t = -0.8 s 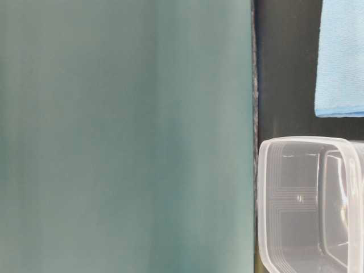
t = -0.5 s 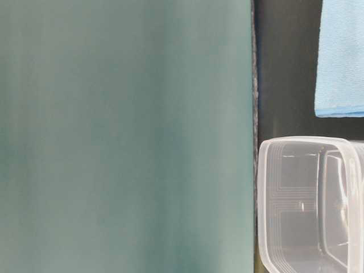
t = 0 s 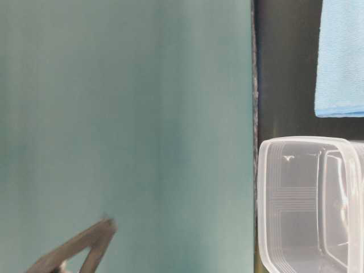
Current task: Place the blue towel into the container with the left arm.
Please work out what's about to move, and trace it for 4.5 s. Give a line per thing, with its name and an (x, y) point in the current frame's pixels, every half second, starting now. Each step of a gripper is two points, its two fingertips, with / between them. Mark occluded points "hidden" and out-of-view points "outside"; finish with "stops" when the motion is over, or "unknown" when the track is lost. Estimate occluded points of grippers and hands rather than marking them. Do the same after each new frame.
blue towel: (346, 57) (346, 57) (346, 57) (347, 53) (337, 44) (249, 81) (211, 145) (188, 198) (218, 208) (242, 216)
black robot gripper: (114, 224)/(107, 219) (197, 146)/(185, 141) outside outside outside (203, 110)/(197, 105) (180, 174)/(171, 168) (158, 234)/(144, 229) (179, 242)/(168, 232) (197, 248)/(188, 235)

